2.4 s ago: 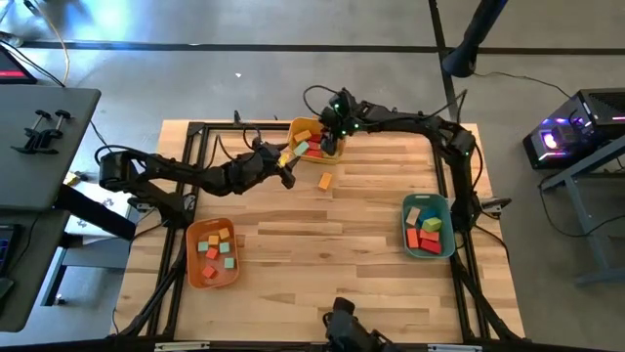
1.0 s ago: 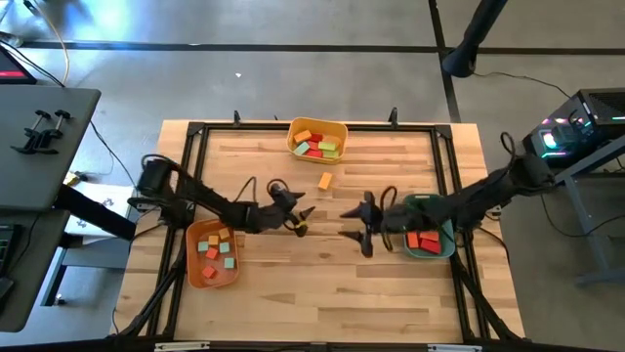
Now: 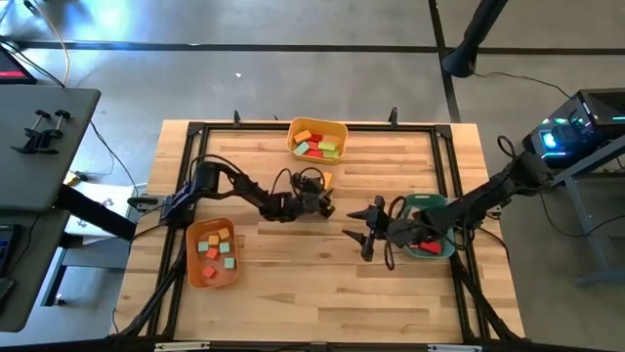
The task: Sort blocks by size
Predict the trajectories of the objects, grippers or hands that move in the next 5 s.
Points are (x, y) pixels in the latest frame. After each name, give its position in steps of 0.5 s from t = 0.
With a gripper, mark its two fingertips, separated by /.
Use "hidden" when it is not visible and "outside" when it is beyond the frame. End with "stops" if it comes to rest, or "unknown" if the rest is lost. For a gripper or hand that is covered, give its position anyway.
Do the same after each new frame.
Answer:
orange rectangular block: (325, 181) (328, 195) (330, 214) (332, 236) (333, 249) (352, 240) (384, 233) (415, 230) (420, 228) stops
robot's left gripper: (320, 179)/(331, 189) (328, 185)/(332, 190) (332, 208)/(335, 214) (334, 232)/(335, 239) (336, 240)/(336, 249) (332, 236)/(332, 248) (323, 229)/(325, 241) (322, 224)/(324, 236) (310, 216)/(311, 223) (298, 179)/(298, 179) (265, 157)/(265, 157)
robot's right gripper: (342, 231)/(347, 216) (345, 231)/(350, 217) (347, 231)/(352, 218) (338, 245)/(340, 229) (338, 256)/(337, 239) (340, 248)/(341, 239) (413, 224)/(419, 218) (417, 219)/(430, 212) (397, 213)/(411, 203) (353, 243)/(352, 227) (373, 210)/(370, 198)

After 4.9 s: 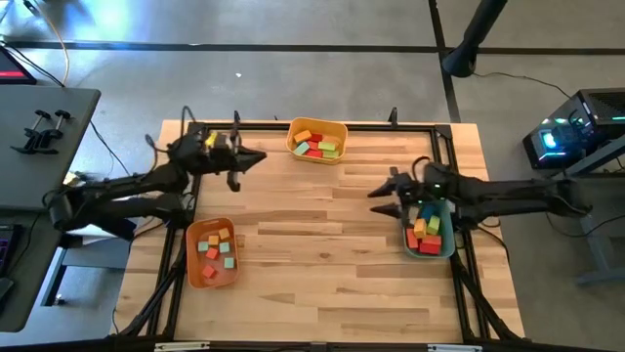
robot's left gripper: (269, 155)/(269, 155) (255, 180)/(255, 180) (254, 197)/(254, 197) (255, 198)/(255, 198) (255, 203)/(255, 203) (243, 200)/(243, 200) (242, 210)/(242, 210) (245, 204)/(245, 204) (245, 204)/(245, 204) (245, 196)/(245, 196) (246, 187)/(246, 187)
robot's right gripper: (368, 209)/(366, 197) (390, 210)/(387, 198) (388, 217)/(386, 206) (386, 219)/(386, 207) (404, 228)/(397, 215) (404, 229)/(397, 216) (404, 230)/(397, 217) (394, 201)/(392, 190) (392, 200)/(392, 190) (392, 200)/(392, 189) (393, 206)/(392, 193)

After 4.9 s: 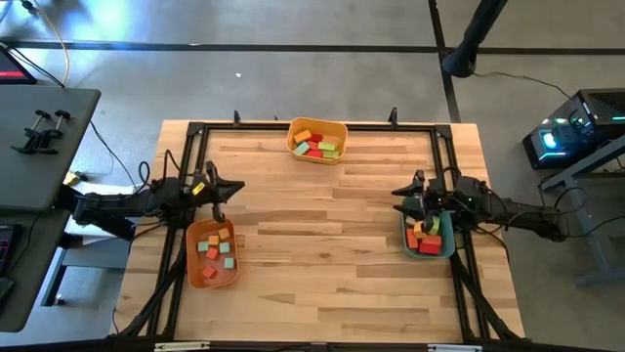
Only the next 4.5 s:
robot's left gripper: (245, 183)/(245, 183) (247, 198)/(247, 198) stops

